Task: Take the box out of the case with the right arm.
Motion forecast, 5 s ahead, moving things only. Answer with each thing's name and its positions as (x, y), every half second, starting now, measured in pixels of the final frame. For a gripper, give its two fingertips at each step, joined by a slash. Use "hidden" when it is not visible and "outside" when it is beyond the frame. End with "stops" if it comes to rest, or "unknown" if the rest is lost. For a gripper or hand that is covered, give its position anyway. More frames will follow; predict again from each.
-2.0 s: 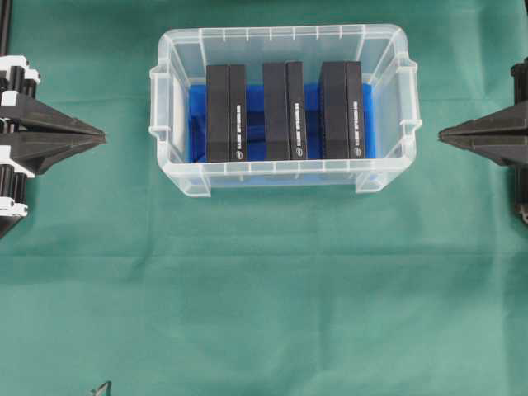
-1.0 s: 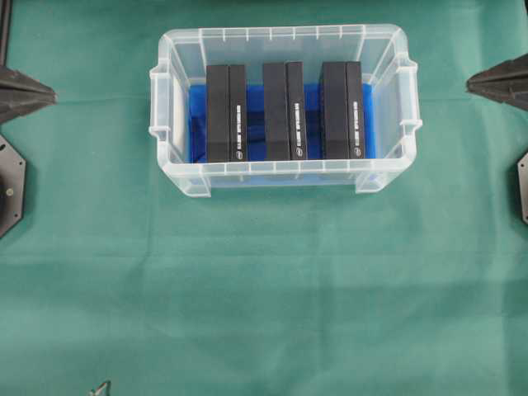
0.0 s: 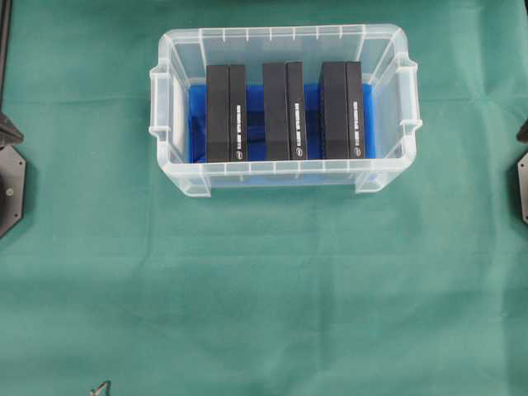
robot's left gripper: (15, 139)/(14, 146) (16, 142)/(15, 149) (16, 142)/(15, 149) (16, 142)/(16, 150) (18, 143)/(17, 150) (18, 143)/(17, 150) (18, 143)/(17, 150) (17, 143)/(17, 150) (17, 143)/(16, 151) (6, 144)/(5, 151) outside
robot's right gripper: (525, 143)/(525, 141) outside outside (520, 98)/(523, 97) (513, 52)/(515, 51) (512, 55)/(516, 55) (490, 60)/outside (491, 61)/outside (443, 60)/(509, 59) (311, 64)/(377, 59) (250, 71)/(316, 67)

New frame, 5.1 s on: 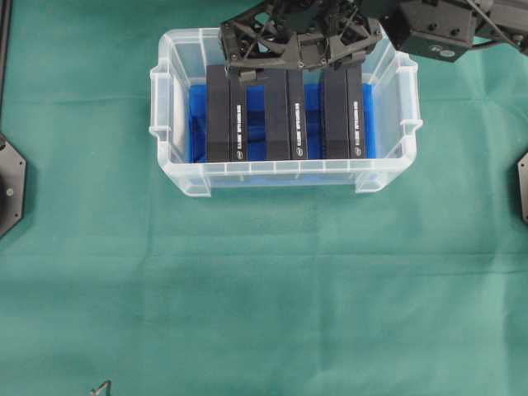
robot's right gripper: (249, 73)/(315, 68) (249, 73)/(315, 68) (249, 73)/(315, 68) (249, 73)/(315, 68) (249, 73)/(315, 68) (251, 87)/(313, 80) (254, 101)/(312, 95) (255, 114)/(309, 108) (252, 120)/(305, 117) (263, 122)/(302, 121) (262, 113)/(302, 112)

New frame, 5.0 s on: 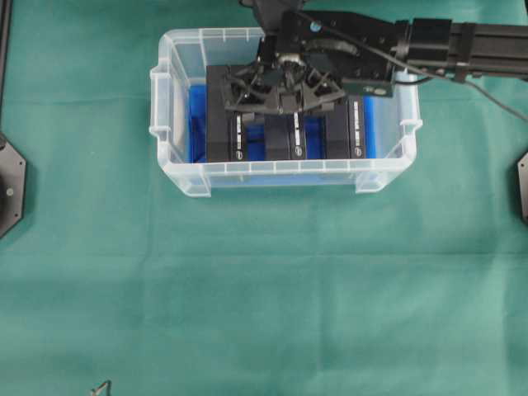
black cardboard box: (285, 112) (287, 86) (294, 60) (299, 55) (299, 54) (299, 54) (299, 54) (298, 60) (294, 114) (295, 207) (298, 242)
robot's right gripper: (261, 116)/(301, 115) (260, 77)/(305, 76) (265, 48)/(316, 48) (271, 44)/(324, 44) (272, 43)/(324, 44) (271, 44)/(324, 44) (271, 44)/(323, 44) (271, 47)/(323, 48) (262, 101)/(316, 101) (263, 191)/(319, 189) (275, 253)/(331, 250)

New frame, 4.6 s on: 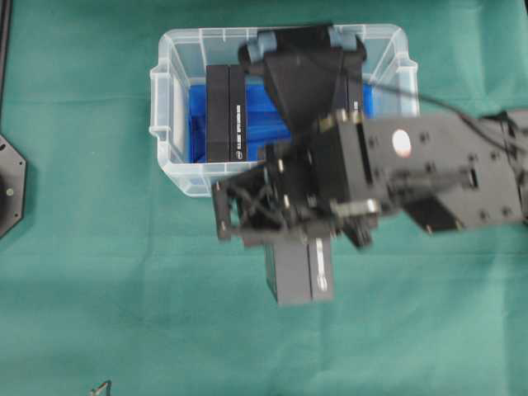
black cardboard box: (296, 230) (298, 245) (300, 260) (295, 275) (289, 285) (293, 285) (291, 278) stops
robot's right gripper: (266, 212)/(322, 210) (274, 252)/(330, 249) (274, 252)/(330, 249) (271, 262)/(324, 258) (267, 277)/(309, 277) (273, 279)/(314, 280) (265, 279)/(321, 280) (263, 271)/(323, 273) (263, 247)/(330, 247) (294, 248)/(360, 246) (395, 241)/(464, 239)

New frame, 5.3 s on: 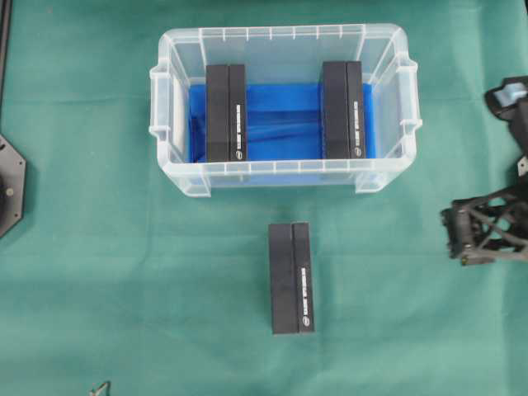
robot's right gripper: (456, 230)/(525, 228) (461, 217)/outside (456, 121)/(522, 116) (457, 80)/(522, 77) (456, 80)/(522, 77) (416, 77)/(478, 76) (287, 76)/(350, 72) (196, 88)/(258, 83) (186, 91)/(248, 86) (188, 93)/(253, 88) (188, 93)/(252, 87)

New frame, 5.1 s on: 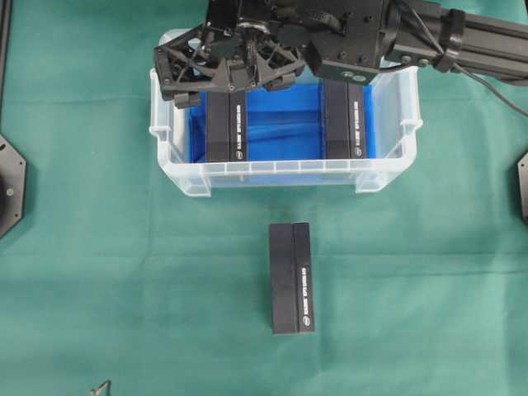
black cardboard box: (227, 119) (227, 119) (227, 119) (227, 119) (228, 119) (228, 119) (229, 119) (229, 113) (228, 107) (228, 73) (231, 61)
robot's right gripper: (188, 93)/(253, 87) (188, 93)/(253, 87) (187, 94)/(252, 89) (195, 111)/(255, 105) (197, 125)/(253, 120) (202, 126)/(257, 123) (204, 129)/(251, 129) (208, 129)/(248, 130) (200, 111)/(243, 112) (195, 55)/(245, 57) (194, 38)/(247, 41)

